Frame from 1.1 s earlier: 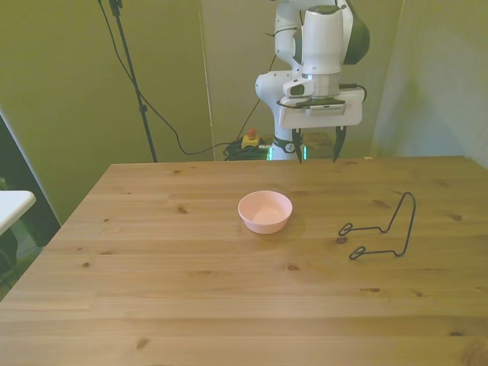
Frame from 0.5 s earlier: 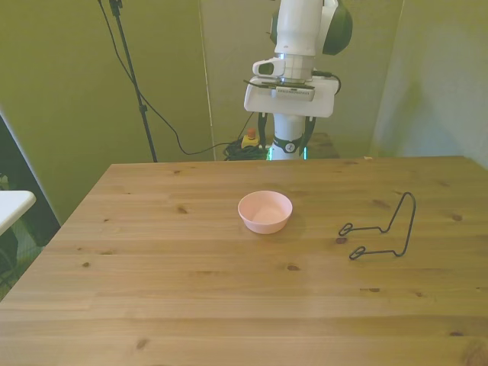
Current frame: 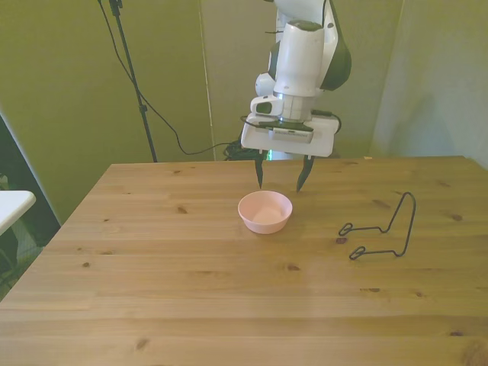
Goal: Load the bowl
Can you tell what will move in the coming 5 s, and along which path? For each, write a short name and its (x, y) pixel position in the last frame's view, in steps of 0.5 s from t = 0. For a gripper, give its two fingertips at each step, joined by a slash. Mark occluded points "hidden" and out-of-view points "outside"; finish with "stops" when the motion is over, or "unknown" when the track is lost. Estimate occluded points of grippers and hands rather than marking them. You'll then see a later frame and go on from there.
pink bowl: (265, 212) (265, 212) (265, 212) (262, 212) (270, 207) (299, 187) (329, 183) (353, 195) (373, 206) (381, 213) (385, 216)
gripper: (263, 182)/(296, 185) (265, 205)/(297, 209) (269, 208)/(293, 211) (278, 212)/(289, 213) (289, 209)/(290, 209) (330, 171)/(330, 171) (354, 170)/(354, 170) (378, 180)/(378, 180) (390, 184)/(390, 184) (396, 190)/(396, 190) (399, 193)/(399, 193)

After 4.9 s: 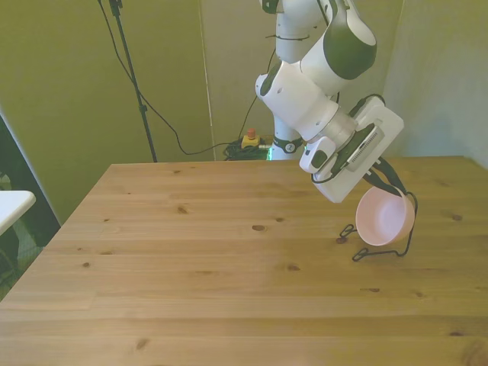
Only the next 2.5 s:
gripper: (399, 192)/(399, 192) (396, 195)/(396, 195) (392, 197)/(392, 197) (382, 200)/(393, 187) (339, 172)/(366, 151) (294, 143)/(331, 135)

